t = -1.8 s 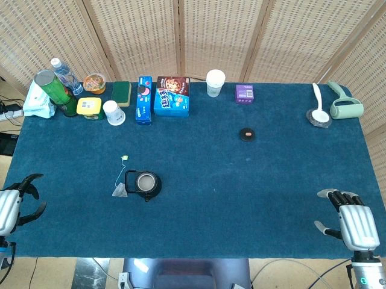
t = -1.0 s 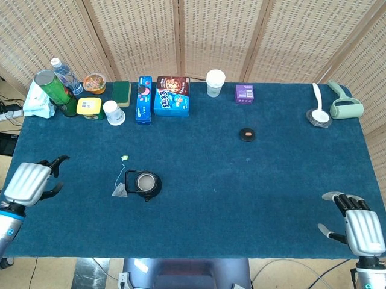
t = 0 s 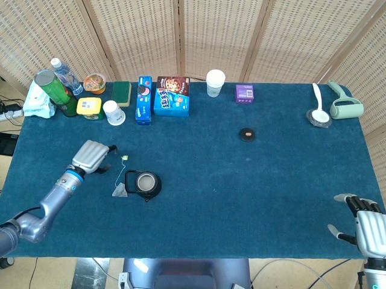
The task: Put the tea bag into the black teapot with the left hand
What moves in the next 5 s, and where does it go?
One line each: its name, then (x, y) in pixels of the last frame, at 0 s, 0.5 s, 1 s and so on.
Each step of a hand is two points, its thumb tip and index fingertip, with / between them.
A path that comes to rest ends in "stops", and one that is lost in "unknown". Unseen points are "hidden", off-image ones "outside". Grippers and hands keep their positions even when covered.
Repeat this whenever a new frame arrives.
tea bag with string and tag: (120, 190) (120, 190) (120, 190) (120, 190) (120, 190) (120, 190) (120, 190) (120, 190) (120, 190) (120, 190) (127, 180)
left robot hand: (110, 166)/(116, 150) (115, 162)/(120, 151) (119, 160)/(123, 152) (121, 160)/(124, 153) (122, 161)/(124, 155) (123, 161)/(125, 155) (123, 160)/(125, 156) (124, 160)/(125, 156) (123, 158)/(124, 154) (121, 154)/(122, 151) (124, 154)/(125, 150)
right robot hand: (328, 225)/(334, 198) (332, 226)/(338, 198) (334, 226)/(342, 199) (336, 226)/(344, 200) (338, 227)/(346, 200) (339, 227)/(347, 201) (340, 228)/(348, 201) (340, 228)/(348, 202) (339, 228)/(347, 201) (336, 228)/(344, 201) (335, 228)/(343, 202)

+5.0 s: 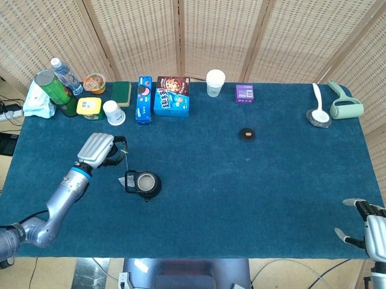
tea bag with string and tag: (127, 180) (130, 168) (139, 164) (150, 170) (146, 173) (146, 178) (147, 180) (147, 182) hidden hidden (148, 182)
left robot hand: (124, 154)/(125, 150) (124, 151)/(126, 148) (128, 150)/(130, 147) (134, 154)/(136, 151) (135, 161)/(137, 158) (134, 167)/(137, 164) (136, 175)/(139, 171) (145, 189)/(149, 185) (154, 200)/(159, 195) (156, 204)/(171, 187) (150, 203)/(172, 181)
right robot hand: (335, 228)/(343, 202) (333, 229)/(341, 203) (333, 231)/(341, 204) (335, 232)/(343, 206) (337, 232)/(345, 206) (338, 233)/(346, 207) (338, 233)/(348, 208) (341, 235)/(351, 209) (345, 237)/(355, 211) stops

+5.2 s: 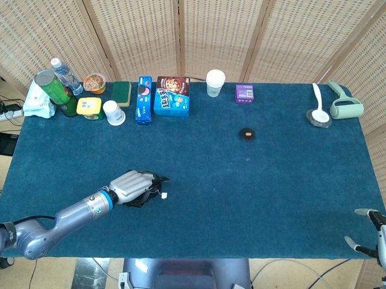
left robot hand: (145, 202)/(169, 179) (134, 199)/(156, 176) (129, 196)/(149, 175) (127, 196)/(145, 179) (128, 196)/(145, 180) (133, 196)/(148, 180) (134, 197)/(148, 182) (133, 195)/(150, 178) (130, 187)/(146, 159) (118, 177)/(124, 145) (87, 180)/(85, 144)
right robot hand: (345, 237)/(355, 211) (344, 237)/(353, 211) (342, 236)/(351, 211) (342, 236)/(351, 211) (344, 236)/(353, 211) (346, 237)/(355, 211) (347, 237)/(358, 212) (346, 237)/(356, 211) (341, 234)/(350, 209) (335, 229)/(342, 203) (326, 221)/(331, 194)

